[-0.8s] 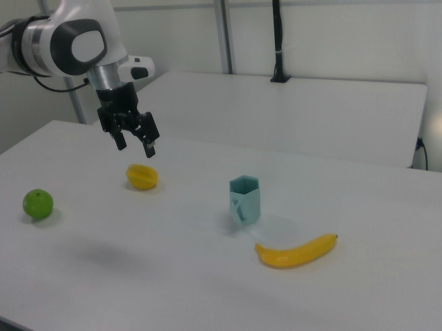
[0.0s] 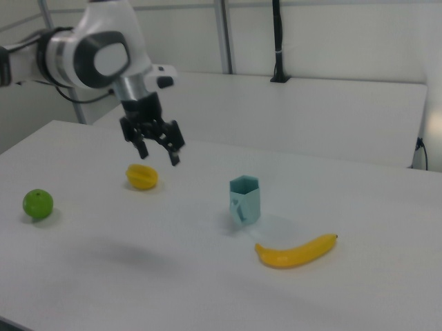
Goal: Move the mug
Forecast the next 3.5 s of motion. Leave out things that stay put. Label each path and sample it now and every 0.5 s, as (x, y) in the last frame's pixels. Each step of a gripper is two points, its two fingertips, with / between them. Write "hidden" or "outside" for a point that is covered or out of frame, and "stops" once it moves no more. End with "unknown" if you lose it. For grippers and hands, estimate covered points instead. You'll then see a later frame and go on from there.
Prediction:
light blue hexagonal mug: (244, 201) (244, 201) (244, 201) (235, 202) (211, 207) (186, 212) (170, 216) (167, 218)
gripper: (176, 164)/(147, 158) (224, 203)/(196, 197) (246, 218)/(222, 214) (238, 215)/(231, 214) (221, 204)/(214, 202) (173, 214)/(166, 212) (161, 231)/(147, 227) (154, 190)/(128, 185)

